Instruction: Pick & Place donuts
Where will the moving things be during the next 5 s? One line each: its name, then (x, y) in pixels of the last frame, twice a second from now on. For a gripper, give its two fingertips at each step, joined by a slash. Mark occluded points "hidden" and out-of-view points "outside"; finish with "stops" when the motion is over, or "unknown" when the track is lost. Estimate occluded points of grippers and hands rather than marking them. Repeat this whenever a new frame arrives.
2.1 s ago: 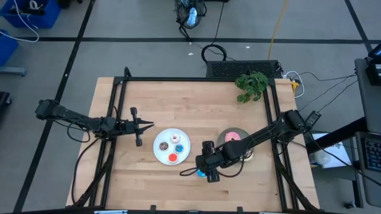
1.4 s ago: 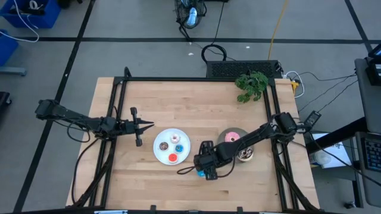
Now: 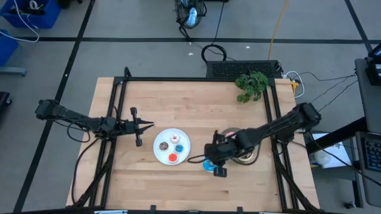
large blue frosted donut: (210, 164) (213, 161) (216, 159) (219, 156) (223, 154) (227, 154) stops
robot's right gripper: (209, 160)/(209, 159) (215, 156)/(215, 155) (215, 156)/(215, 155) (220, 148)/(220, 147) (224, 150)/(224, 150) (226, 153)/(226, 152) (227, 153)/(227, 150) (226, 154)/(229, 147) (225, 153)/(227, 145) (228, 155)/(232, 143) (225, 147)/(230, 136)

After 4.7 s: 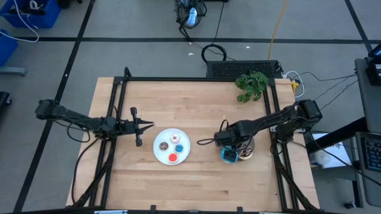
robot's left gripper: (155, 123)/(155, 124) (154, 122)/(155, 124) (154, 122)/(155, 124) (154, 121)/(154, 123) (152, 117)/(152, 119) (153, 114)/(154, 116) (145, 119)/(145, 120) (147, 121)/(147, 122) (149, 127)/(149, 127) (152, 131)/(152, 131) (149, 131)/(149, 131)
robot's right gripper: (228, 154)/(232, 142) (225, 147)/(229, 135) (222, 150)/(226, 138) (223, 138)/(226, 126) (241, 122)/(242, 116) (241, 123)/(241, 122) (249, 122)/(249, 122) (245, 125)/(245, 125) (240, 127)/(240, 127) stops

